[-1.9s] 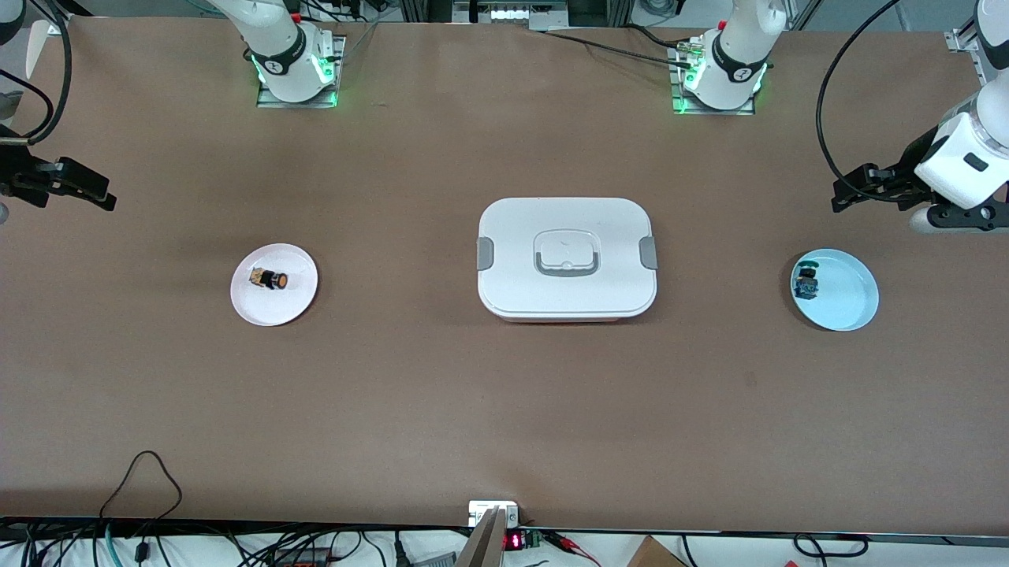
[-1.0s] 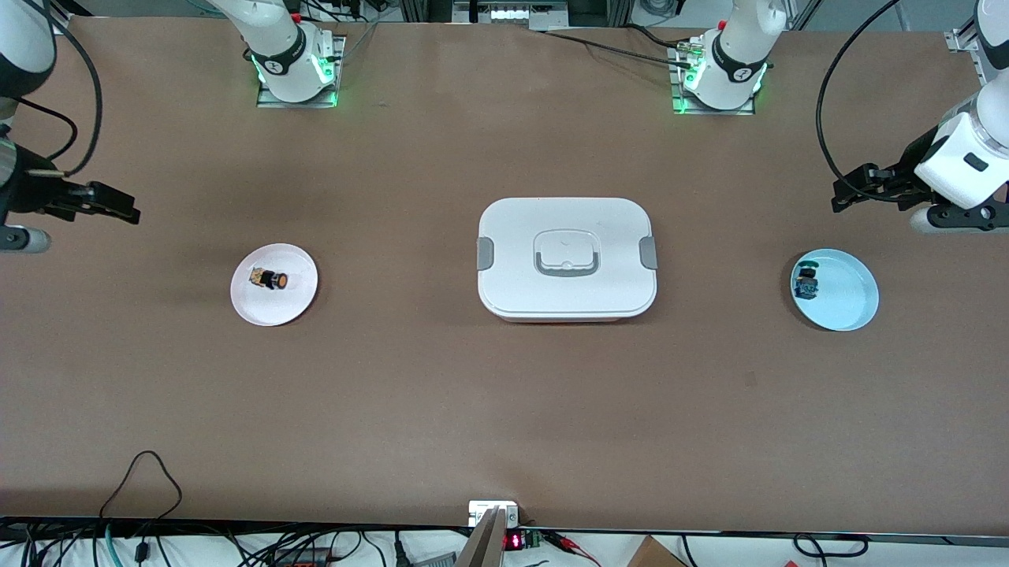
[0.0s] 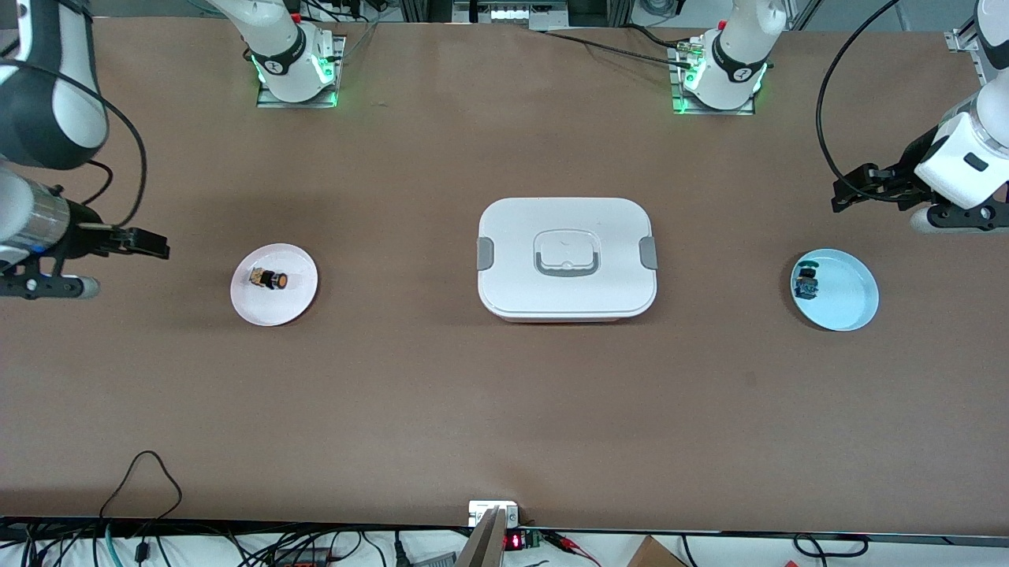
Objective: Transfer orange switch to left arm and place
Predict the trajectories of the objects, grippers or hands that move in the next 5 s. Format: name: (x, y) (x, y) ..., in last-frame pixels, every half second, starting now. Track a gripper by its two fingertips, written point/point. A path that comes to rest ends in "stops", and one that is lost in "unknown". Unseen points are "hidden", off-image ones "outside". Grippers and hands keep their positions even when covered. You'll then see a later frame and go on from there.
robot's right gripper: (111, 253)/(165, 255) (164, 275)/(212, 276) (204, 274)/(247, 277) (219, 281)/(261, 284) (233, 283)/(272, 287) (239, 282)/(278, 287) (245, 278)/(283, 282) (252, 278)/(290, 281) stops

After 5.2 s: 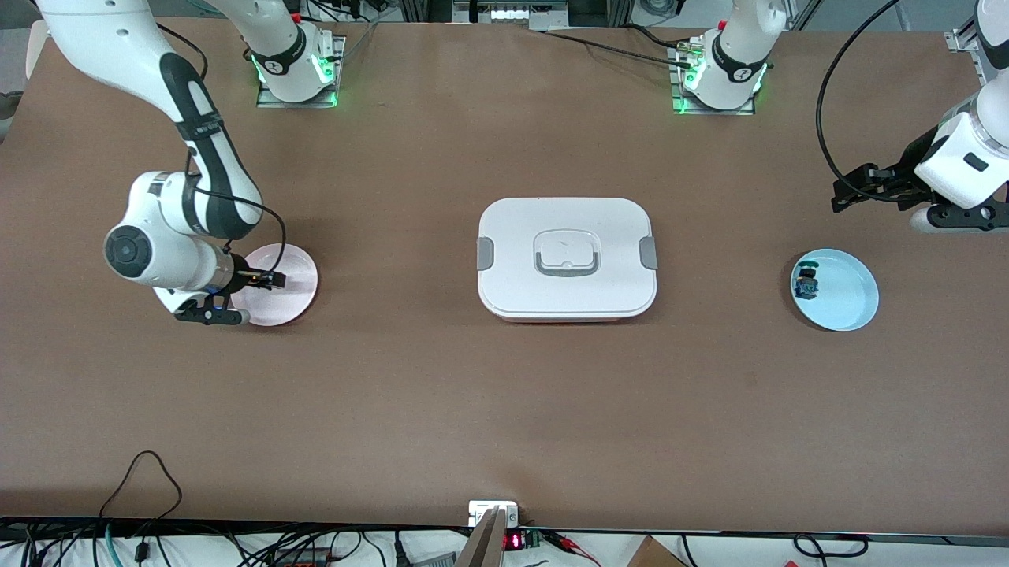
orange and black switch: (270, 279) (278, 275) (286, 271) (295, 268) (341, 255) (384, 241) (441, 228) (496, 212) (518, 207) (530, 200) (530, 200)
robot's left gripper: (835, 207)/(896, 206) (837, 207)/(898, 206) (830, 198)/(892, 198) (839, 189)/(901, 189) (794, 168)/(848, 174) (703, 168)/(735, 179) (652, 176)/(658, 182) (561, 206)/(566, 206) (544, 223)/(546, 220) (521, 221)/(524, 220) (511, 212)/(514, 211)
robot's right gripper: (251, 282)/(280, 284) (223, 286)/(256, 284) (230, 287)/(266, 279) (284, 281)/(318, 262) (335, 276)/(356, 240) (380, 268)/(389, 222) (441, 255)/(443, 205) (501, 238)/(501, 186) (520, 233)/(520, 182) (533, 225)/(533, 174) (532, 226)/(532, 174)

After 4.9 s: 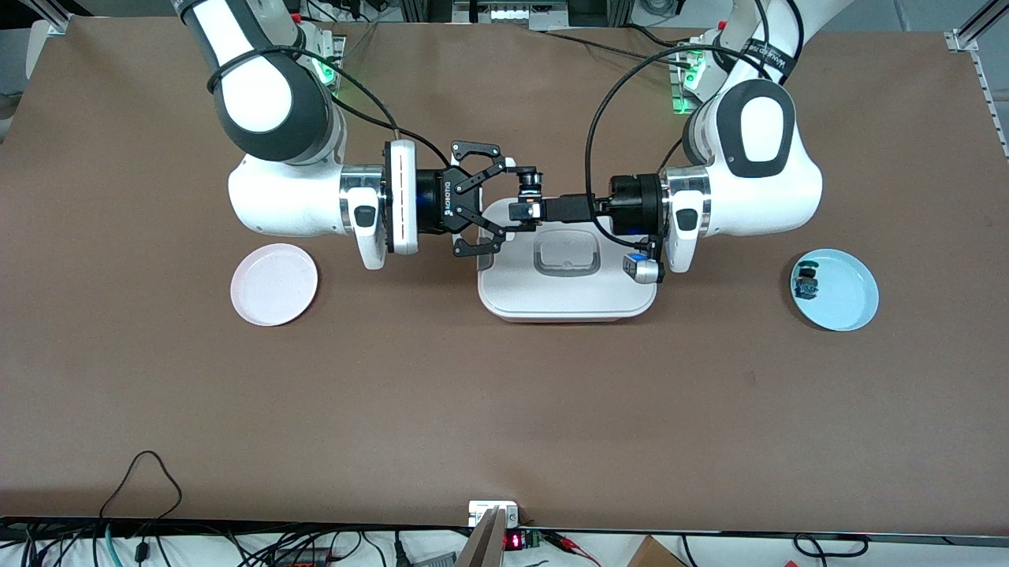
orange and black switch: (530, 200) (530, 200) (531, 200) (560, 218) (622, 237) (689, 255) (789, 259) hidden hidden hidden (845, 290)
robot's left gripper: (511, 212)/(514, 212) (511, 212)/(513, 212) (512, 213)/(515, 213) (541, 231)/(546, 233) (599, 247)/(612, 252) (669, 257)/(684, 266) (767, 264)/(782, 276) (846, 261)/(858, 277) (853, 279)/(859, 296) (838, 281)/(842, 298) (837, 274)/(845, 308)
robot's right gripper: (532, 226)/(532, 174) (532, 226)/(532, 175) (530, 232)/(530, 167) (529, 236)/(529, 168) (478, 265)/(479, 197) (381, 284)/(380, 222) (357, 253)/(357, 202) (312, 247)/(332, 217) (208, 247)/(255, 237) (81, 238)/(143, 236) (59, 230)/(117, 233)

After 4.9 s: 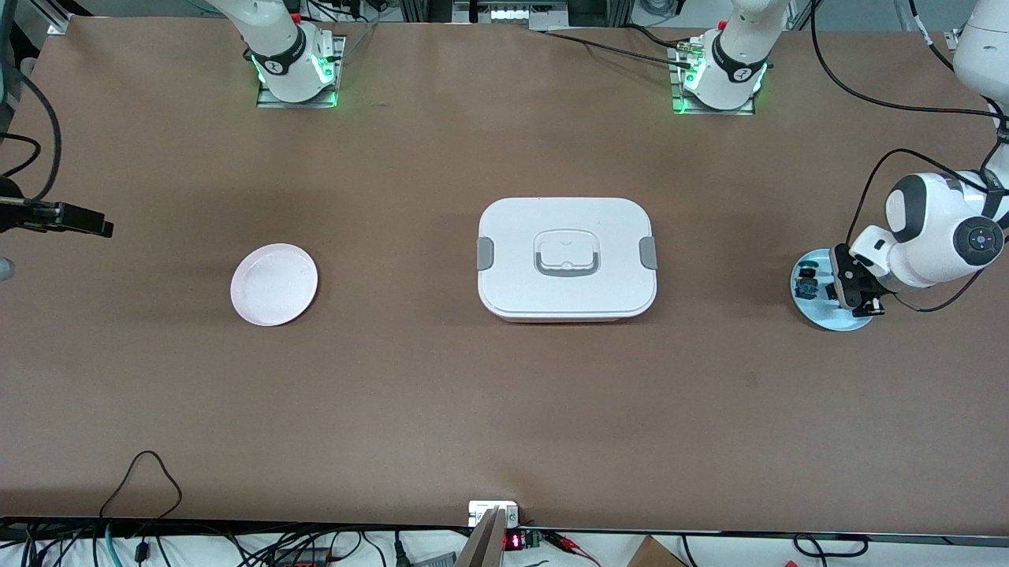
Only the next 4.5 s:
robot's left gripper: (837, 276)/(844, 305) (858, 265)/(868, 307) (834, 235)/(864, 273) (795, 239)/(844, 265) (854, 264)/(917, 284) (849, 202)/(915, 208) (849, 204)/(915, 208) (841, 201)/(906, 206) stops
robot's right gripper: (52, 228)/(110, 233) (78, 233)/(136, 234) (79, 232)/(137, 233) (77, 239)/(136, 239) (76, 239)/(135, 239) (74, 240)/(134, 239) (67, 235)/(127, 235) (74, 230)/(133, 230) stops

